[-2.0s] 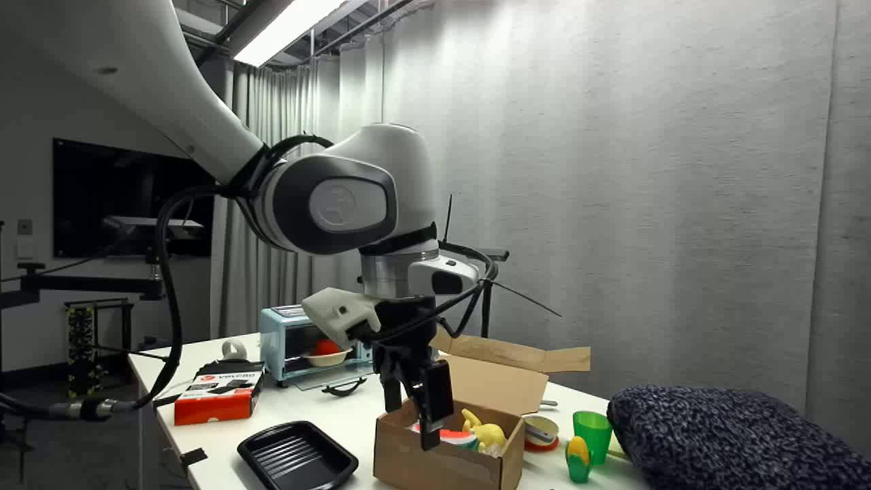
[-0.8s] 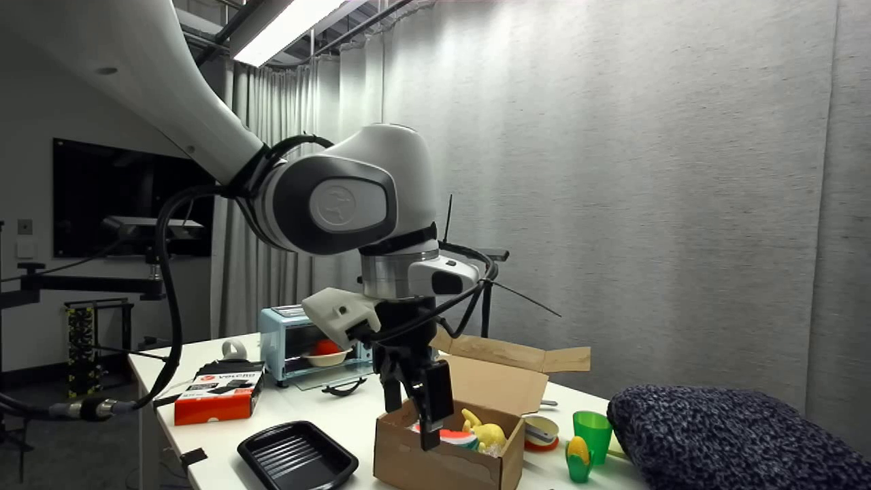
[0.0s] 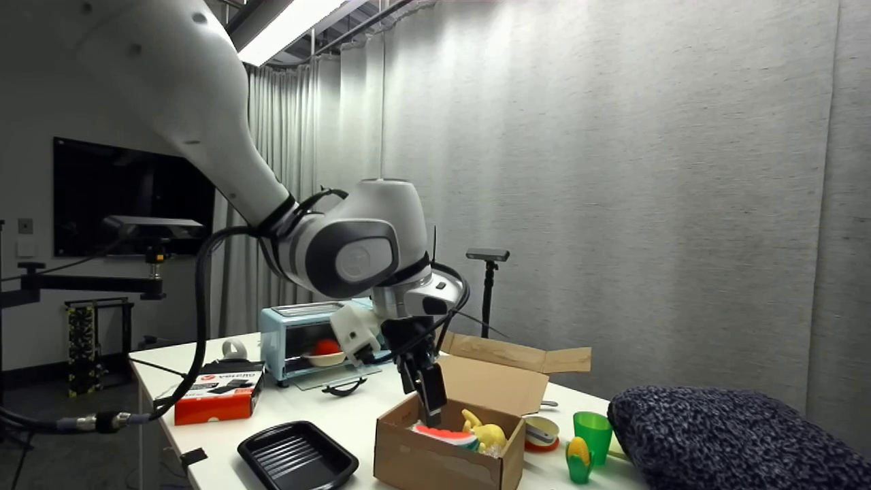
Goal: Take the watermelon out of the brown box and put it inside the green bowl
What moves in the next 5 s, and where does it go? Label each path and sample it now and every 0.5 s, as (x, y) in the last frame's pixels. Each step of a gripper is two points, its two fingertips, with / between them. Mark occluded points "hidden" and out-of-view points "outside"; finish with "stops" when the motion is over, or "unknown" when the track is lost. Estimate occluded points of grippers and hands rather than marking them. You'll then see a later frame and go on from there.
watermelon slice plush toy: (444, 440) (444, 440) (444, 440) (444, 440) (441, 441) (442, 443) (442, 444) (442, 444) (439, 438) (435, 432) (437, 419)
gripper: (433, 423)/(411, 393) (424, 427)/(407, 400) (438, 430)/(426, 400) (466, 439)/(460, 402) (450, 449)/(443, 412) (458, 456)/(453, 439) (466, 450)/(455, 430) (452, 447)/(433, 415) (442, 464)/(428, 440) (436, 446)/(432, 440) (435, 430)/(432, 427)

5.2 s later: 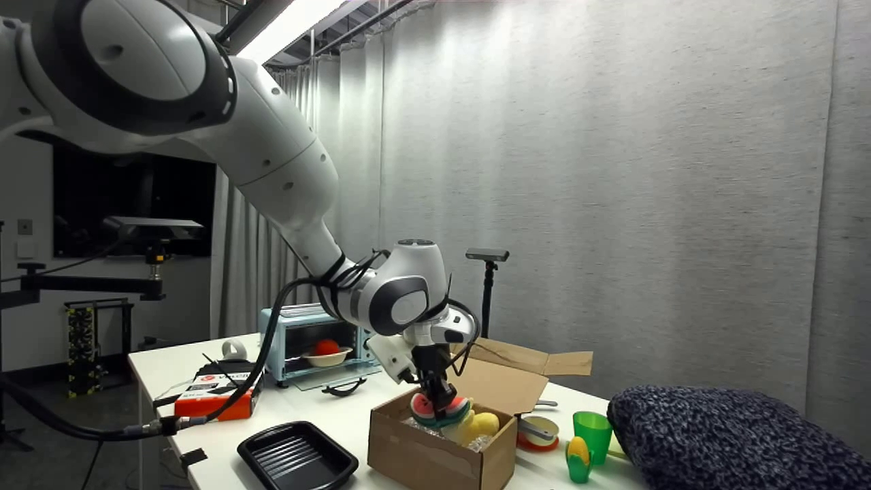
watermelon slice plush toy: (441, 411) (455, 376) (497, 377) (529, 388) (528, 388) (642, 423) (756, 458) (753, 483) (732, 487) (734, 488) hidden
gripper: (440, 418)/(437, 415) (456, 382)/(453, 379) (496, 385)/(493, 381) (528, 396)/(526, 392) (528, 398)/(525, 393) (626, 429)/(624, 422) (753, 475)/(750, 466) outside outside outside outside

